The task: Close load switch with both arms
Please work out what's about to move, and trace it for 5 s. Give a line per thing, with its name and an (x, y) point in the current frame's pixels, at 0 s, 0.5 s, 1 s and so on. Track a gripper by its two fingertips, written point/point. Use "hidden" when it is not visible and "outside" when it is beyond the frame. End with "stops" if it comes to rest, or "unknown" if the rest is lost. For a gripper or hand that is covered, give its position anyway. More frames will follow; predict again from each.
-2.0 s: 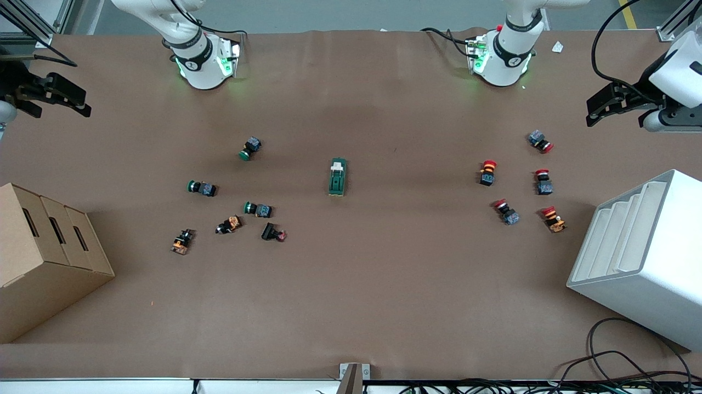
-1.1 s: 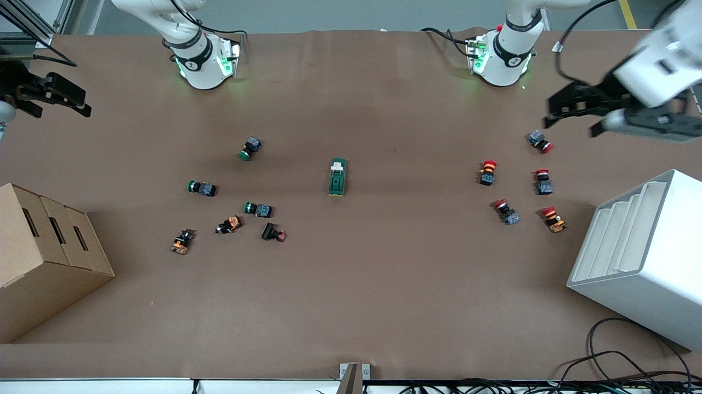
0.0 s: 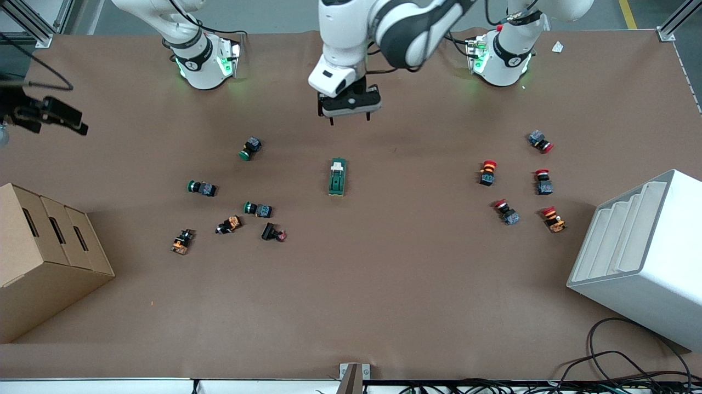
white lever of green load switch: (337, 166) (337, 166) (337, 166) (337, 166) (337, 166) (337, 166) (337, 166) (337, 167) (336, 169) (335, 177) (335, 186)
robot's left gripper: (333, 123)/(366, 118) (329, 123)/(358, 116) (328, 136)/(355, 133) (325, 144)/(352, 145) (329, 151)/(356, 152) stops
robot's right gripper: (41, 131)/(84, 133) (49, 148)/(89, 152) (120, 164)/(153, 175) (210, 175)/(237, 191) (282, 171)/(304, 187) (317, 167)/(336, 181) (328, 163)/(347, 175) (334, 163)/(351, 177) (335, 165)/(351, 179) (335, 178)/(350, 193) (336, 183)/(351, 199)

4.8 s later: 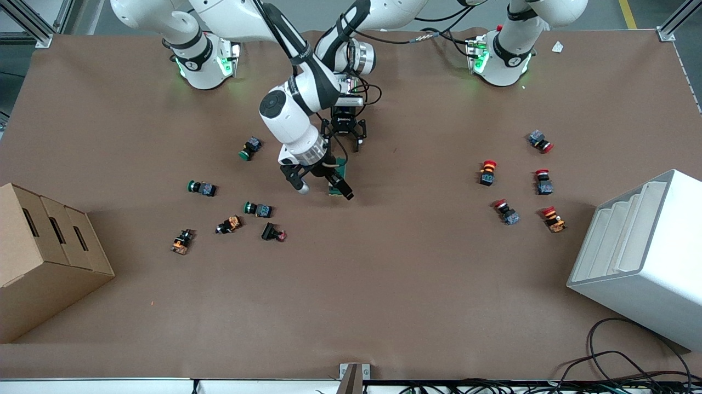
robot's left gripper: (330, 152)/(356, 152) (331, 152)/(357, 153) (331, 152)/(357, 153) (330, 153)/(356, 153) (327, 155)/(354, 154) (315, 145)/(343, 139) (324, 158)/(356, 147) (390, 188)/(427, 174) (467, 207)/(507, 193) (529, 192)/(575, 185) (596, 161)/(646, 158)
robot's right gripper: (335, 182)/(350, 197) (338, 189)/(352, 204) (328, 201)/(344, 217) (268, 222)/(293, 237) (163, 226)/(194, 231) (75, 210)/(113, 212) (62, 191)/(101, 193) (53, 188)/(94, 189) (34, 187)/(78, 189) (28, 185)/(73, 187) (18, 153)/(65, 154)

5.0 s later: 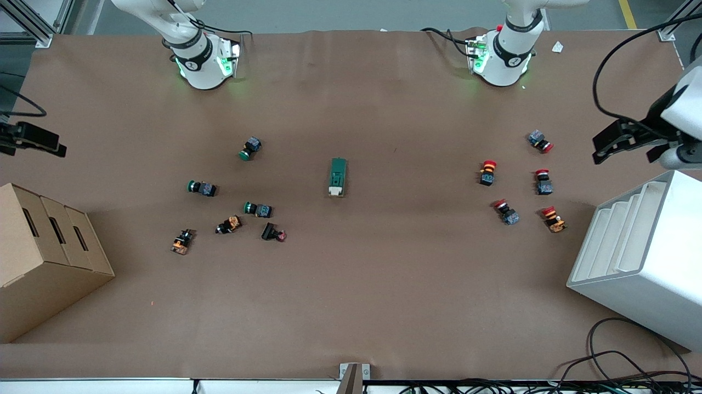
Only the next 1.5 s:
robot's left gripper: (599, 159)/(650, 157) (617, 146)/(668, 149) (607, 137)/(655, 141) (588, 126)/(636, 130)
robot's right gripper: (17, 151)/(64, 152) (13, 138)/(60, 140) (17, 128)/(63, 129) (19, 127)/(66, 128)

